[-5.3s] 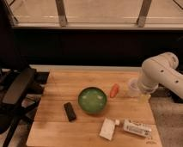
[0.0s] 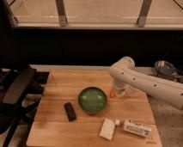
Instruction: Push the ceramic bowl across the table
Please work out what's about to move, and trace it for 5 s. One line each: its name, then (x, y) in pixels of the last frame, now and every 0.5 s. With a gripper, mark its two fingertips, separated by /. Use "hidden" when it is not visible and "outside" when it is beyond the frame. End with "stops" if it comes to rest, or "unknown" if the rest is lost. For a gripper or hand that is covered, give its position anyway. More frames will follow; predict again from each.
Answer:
green ceramic bowl: (92, 100) (91, 100) (89, 101) (87, 101) (85, 101) (84, 101) (82, 101) (80, 101) (78, 101) (76, 101) (75, 101)
black rectangular block: (70, 112) (69, 112) (69, 112) (68, 113) (68, 113) (67, 114) (67, 114) (66, 114) (65, 115) stops
robot's right gripper: (119, 98)/(117, 94) (116, 100)/(114, 95) (118, 103)/(116, 99) (111, 102)/(109, 98) (107, 100)/(105, 96) (111, 101)/(109, 97) (112, 107)/(110, 103) (104, 105)/(102, 101) (100, 102)/(98, 99) (95, 100)/(93, 97) (93, 100)/(91, 97)

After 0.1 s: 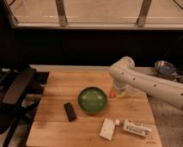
green ceramic bowl: (92, 100) (91, 100) (89, 101) (87, 101) (85, 101) (83, 101) (82, 101) (80, 101) (78, 101) (76, 101) (75, 101)
black rectangular block: (70, 112) (69, 112) (69, 113) (68, 113) (68, 113) (67, 114) (66, 114) (66, 114) (65, 115) stops
robot's right gripper: (119, 99)/(117, 94) (116, 100)/(115, 96) (118, 103)/(116, 99) (110, 102)/(108, 98) (108, 100)/(106, 96) (111, 102)/(110, 98) (111, 108)/(109, 104) (103, 104)/(101, 101) (99, 102)/(96, 98) (94, 100)/(92, 97) (93, 100)/(91, 97)

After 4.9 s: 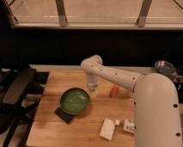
green ceramic bowl: (75, 101) (74, 101) (73, 102) (73, 102) (72, 102) (72, 102) (71, 102) (70, 102) (70, 102) (69, 103) (64, 105)
black rectangular block: (64, 115) (64, 116) (63, 116) (63, 116) (62, 116) (62, 117) (62, 117) (61, 117) (61, 117) (59, 118) (55, 122)
robot's right gripper: (93, 100)/(91, 97) (93, 100)/(91, 97) (93, 99)/(91, 96) (93, 99)/(91, 96) (95, 103)/(92, 100) (90, 102)/(88, 100) (87, 99)/(86, 99) (88, 98)/(87, 97) (88, 97)/(87, 97) (87, 99)/(86, 98) (82, 102)/(81, 101)

